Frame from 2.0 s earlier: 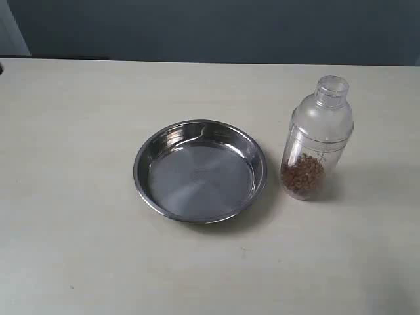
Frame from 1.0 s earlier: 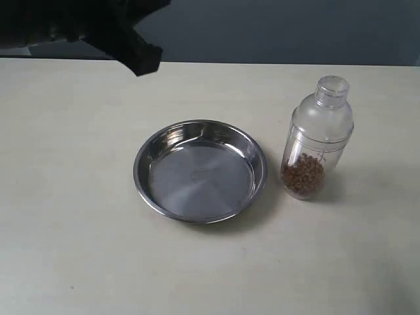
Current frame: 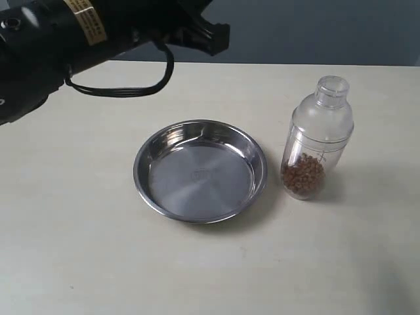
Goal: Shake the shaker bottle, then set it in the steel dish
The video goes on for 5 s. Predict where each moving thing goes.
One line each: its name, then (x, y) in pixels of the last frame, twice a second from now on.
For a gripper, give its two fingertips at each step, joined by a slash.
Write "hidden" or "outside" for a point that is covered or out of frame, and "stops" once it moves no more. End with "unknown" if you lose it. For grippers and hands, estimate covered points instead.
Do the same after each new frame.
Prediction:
clear plastic shaker bottle: (317, 138) (317, 138) (317, 138) (317, 138) (317, 138) (317, 137) (317, 136) (319, 136) (321, 137) (317, 129) (290, 90)
robot's left gripper: outside (263, 5)/(269, 9) (288, 23)/(336, 68) (322, 62)/(360, 99) (329, 84)/(364, 121) (319, 120)/(349, 154) (326, 122)/(358, 159) (325, 130)/(357, 165) (327, 131)/(355, 162) (329, 133)/(356, 164) (318, 123)/(349, 152)

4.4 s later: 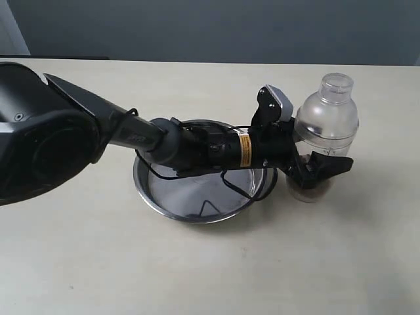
clear plastic shaker bottle: (323, 137) (296, 98) (269, 58) (244, 31) (223, 24) (204, 84) (208, 46) (211, 82) (210, 99) (209, 77) (200, 28)
robot's left gripper: (329, 133)/(356, 165) (325, 132)/(353, 161) outside/(341, 24) (223, 47)/(268, 69) (212, 61)/(257, 84) (207, 27)/(259, 51) (205, 74)/(253, 102) (207, 31)/(262, 59) (190, 131)/(236, 154) (203, 66)/(259, 96) (205, 42)/(259, 71)

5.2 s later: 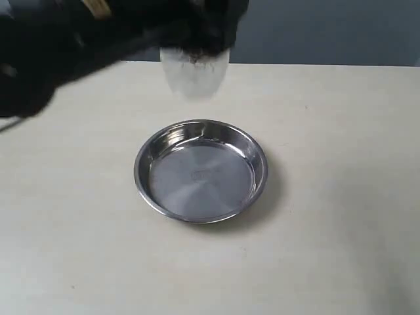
clear plastic shaker bottle: (197, 8) (188, 30) (179, 53) (171, 75) (177, 76) (183, 77) (191, 74) (208, 57) (215, 52) (207, 65) (200, 78)
robot's left gripper: outside/(256, 7) (213, 47)/(266, 79) (197, 31)/(252, 61) (179, 73)/(229, 93) (198, 77)/(247, 102) (187, 82)/(231, 113) (195, 79)/(242, 106) (194, 76)/(242, 96) (214, 30)/(265, 56) (200, 76)/(244, 105) (209, 24)/(259, 57)

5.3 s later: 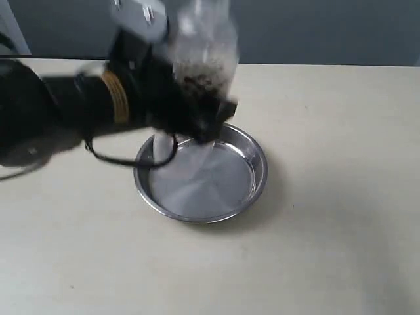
clear plastic shaker bottle: (196, 85) (207, 77) (207, 57) (204, 34) (205, 60) (201, 98) (197, 116) (197, 123) (199, 126) stops
robot's left gripper: (196, 67)/(243, 94) (216, 2)/(272, 32) (202, 70)/(250, 92) (187, 115)/(229, 143) (200, 75)/(245, 103) (198, 87)/(242, 110) (190, 109)/(231, 127) (190, 115)/(230, 132) (194, 115)/(233, 135) (194, 116)/(233, 136) (192, 121)/(238, 145)

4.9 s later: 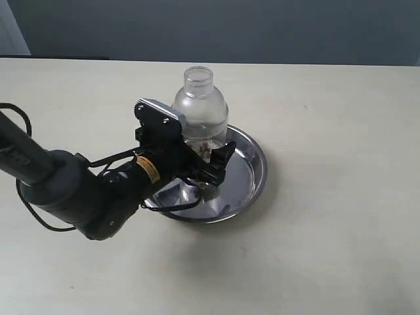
robot's left gripper: (190, 120)/(236, 144) (183, 96)/(233, 122) (166, 20)/(229, 58) (130, 6)/(131, 7) outside outside outside outside outside outside outside

